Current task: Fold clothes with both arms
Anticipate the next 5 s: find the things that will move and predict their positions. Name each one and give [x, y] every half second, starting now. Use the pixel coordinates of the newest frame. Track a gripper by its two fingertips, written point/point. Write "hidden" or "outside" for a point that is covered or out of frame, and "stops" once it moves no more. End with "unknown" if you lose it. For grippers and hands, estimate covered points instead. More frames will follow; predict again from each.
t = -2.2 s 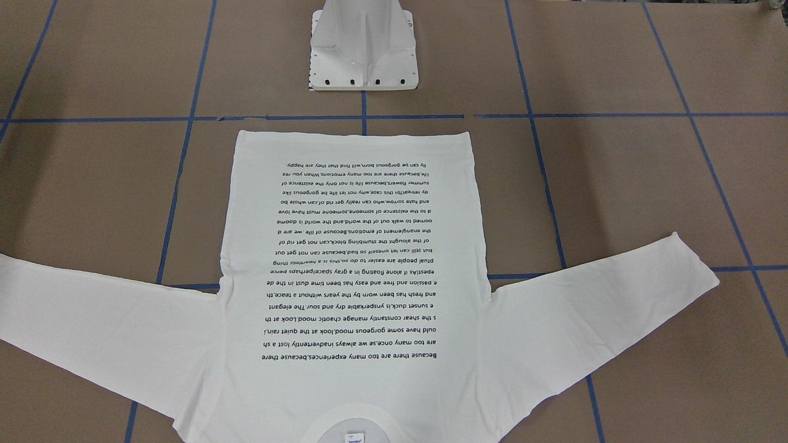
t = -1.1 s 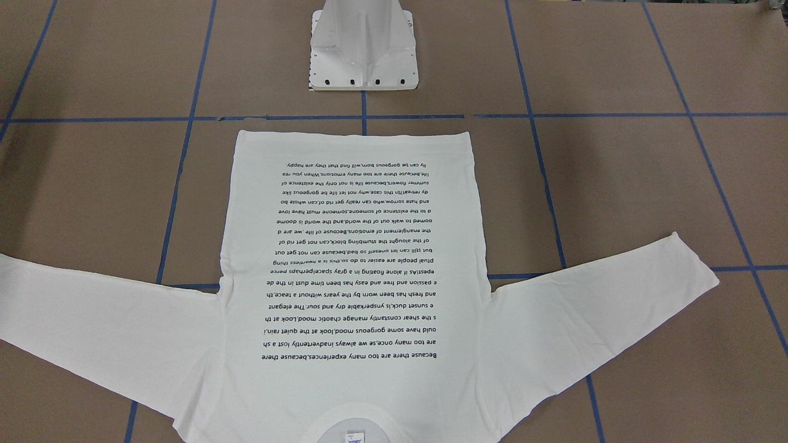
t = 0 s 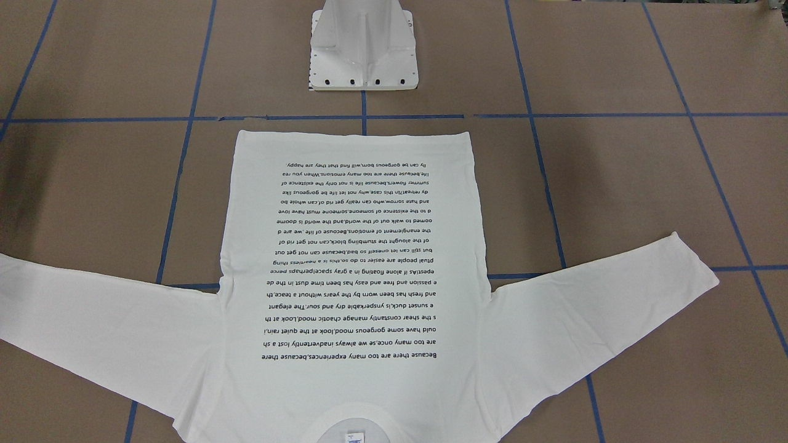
robot's right gripper: outside outside outside outside outside outside outside outside outside [24, 297]/[24, 297] [166, 301]/[165, 301]

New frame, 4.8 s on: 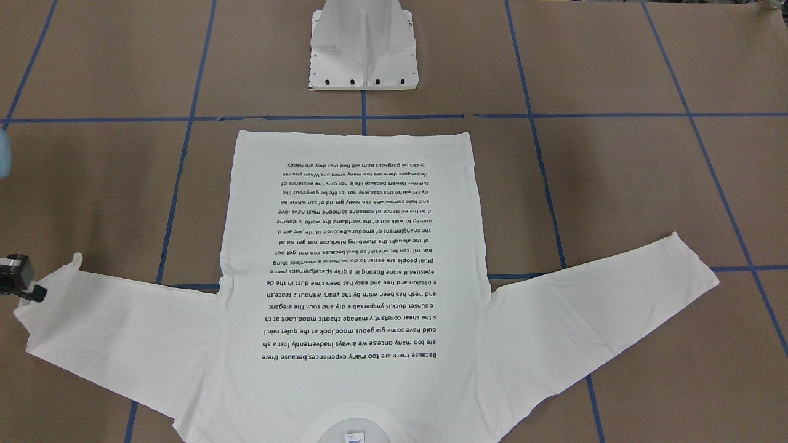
white long-sleeve shirt with black text: [353, 302] [365, 301] [378, 301] [387, 300] stops
robot's left gripper: outside outside outside outside outside outside outside outside [773, 261]/[731, 261] [730, 259]/[692, 265] [729, 264]/[692, 269]
robot's right gripper: [108, 299]/[107, 299] [257, 292]/[257, 292] [393, 260]/[393, 260] [409, 292]/[409, 292] [439, 299]/[439, 299] [464, 305]/[455, 306] [497, 293]/[449, 297] [450, 298]/[401, 295] [380, 309]/[328, 302] [259, 309]/[204, 304] [208, 306]/[152, 304]

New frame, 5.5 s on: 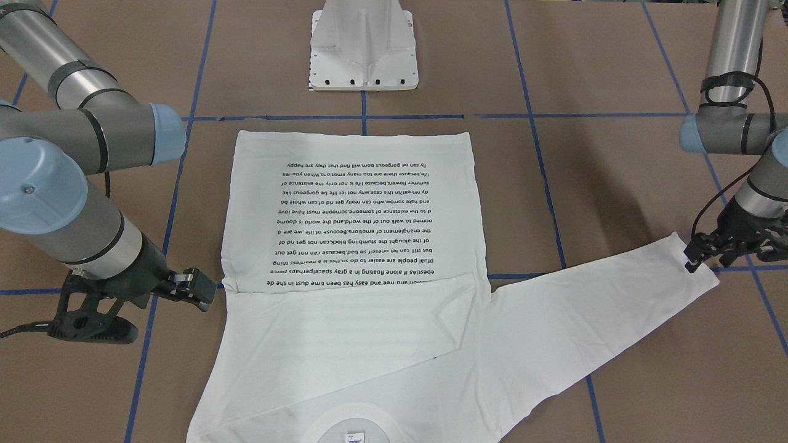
white long-sleeve shirt with black text: [389, 300] [389, 300] [389, 300] [389, 300] [389, 300] [389, 300] [388, 300] [386, 300] [382, 300] [375, 299] [363, 297]
robot's left gripper: [722, 265]/[688, 270] [715, 267]/[690, 271] [709, 270]/[695, 272] [705, 270]/[697, 271] [704, 270]/[698, 271] [700, 271]/[698, 271] [693, 271]/[693, 271] [653, 276]/[652, 276] [591, 298]/[590, 298] [477, 301]/[477, 301] [318, 269]/[317, 270]
robot's right gripper: [206, 306]/[149, 303] [206, 305]/[149, 303] [205, 305]/[149, 303] [204, 305]/[148, 303] [204, 305]/[148, 303] [203, 305]/[147, 303] [193, 302]/[137, 300] [157, 295]/[101, 292] [98, 281]/[40, 278] [43, 260]/outside [27, 252]/outside

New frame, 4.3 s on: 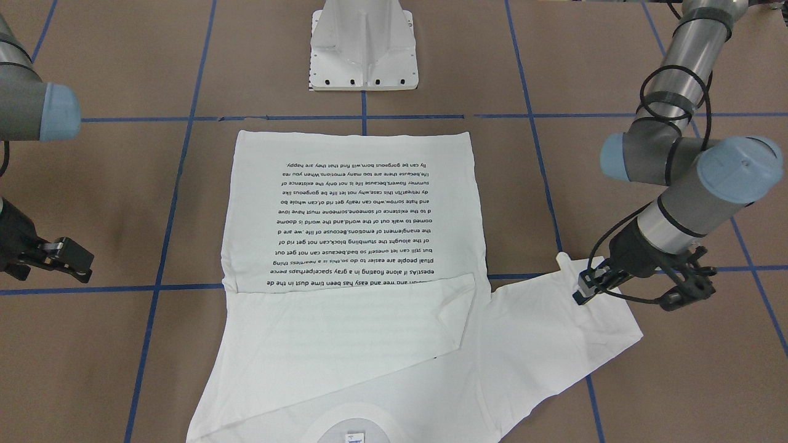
white long-sleeve shirt with black text: [380, 300] [369, 298] [357, 295] [351, 294] stops
robot's left gripper: [538, 304]/[537, 304] [388, 290]/[387, 290] [278, 257]/[277, 257] [265, 267]/[264, 267] [251, 256]/[250, 256] [253, 253]/[226, 255] [291, 262]/[242, 263] [375, 239]/[328, 234] [447, 208]/[403, 196] [473, 202]/[430, 190] [476, 201]/[433, 187]
robot's right gripper: [66, 271]/[8, 269] [31, 254]/outside [26, 252]/outside [26, 255]/outside [26, 256]/outside [30, 258]/outside [54, 257]/outside [115, 206]/[65, 204] [201, 161]/[159, 155] [255, 129]/[216, 126] [263, 134]/[225, 133]

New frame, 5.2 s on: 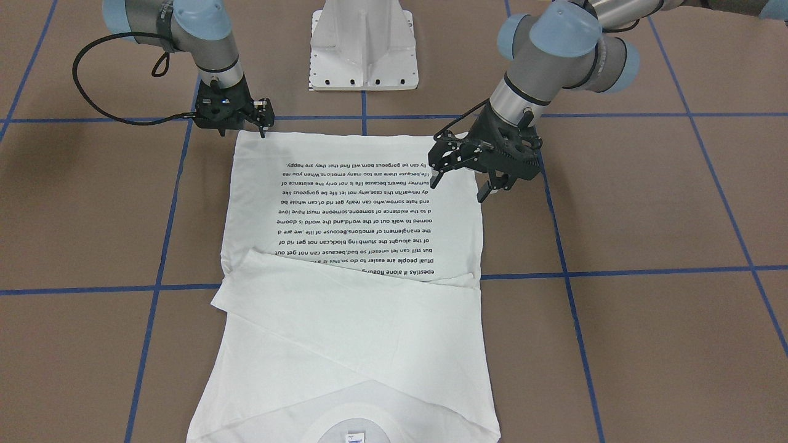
robot's left gripper: [476, 201]/[432, 187] [475, 201]/[432, 187] [476, 201]/[433, 188] [476, 202]/[433, 188] [476, 202]/[433, 189] [489, 195]/[448, 188] [481, 163]/[445, 162] [468, 145]/[435, 148] [468, 140]/[437, 144] [469, 142]/[442, 146] [467, 144]/[446, 147]
robot's right gripper: [262, 136]/[225, 135] [259, 138]/[226, 136] [256, 140]/[227, 138] [247, 140]/[241, 140] [246, 139]/[244, 139] [251, 136]/[249, 136] [253, 142]/[251, 142] [250, 143]/[249, 143] [248, 146]/[246, 146] stops

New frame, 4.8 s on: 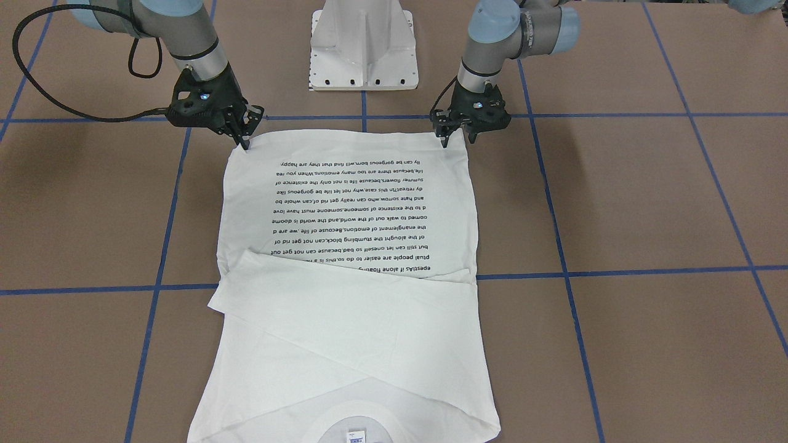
white long-sleeve shirt with black text: [348, 293] [348, 293] [348, 293] [348, 292] [348, 292] [347, 264] [346, 232] [345, 206] [345, 221] [346, 236] [346, 249]
robot's left gripper: [468, 143]/[444, 147] [466, 143]/[448, 146] [466, 141]/[449, 144] [458, 141]/[453, 142] [451, 133]/[450, 133] [453, 114]/[452, 114] [450, 82]/[449, 82] [432, 30]/[431, 29] [435, 50]/[434, 49] [450, 107]/[449, 107] [464, 154]/[463, 154]
robot's right gripper: [245, 149]/[244, 148] [243, 149]/[242, 148] [242, 149]/[240, 149] [241, 149]/[239, 149] [240, 149]/[239, 149] [229, 130]/[228, 130] [210, 78]/[209, 78] [216, 37]/[214, 37] [216, 70]/[214, 70] [199, 131]/[198, 131] [188, 177]/[186, 177]

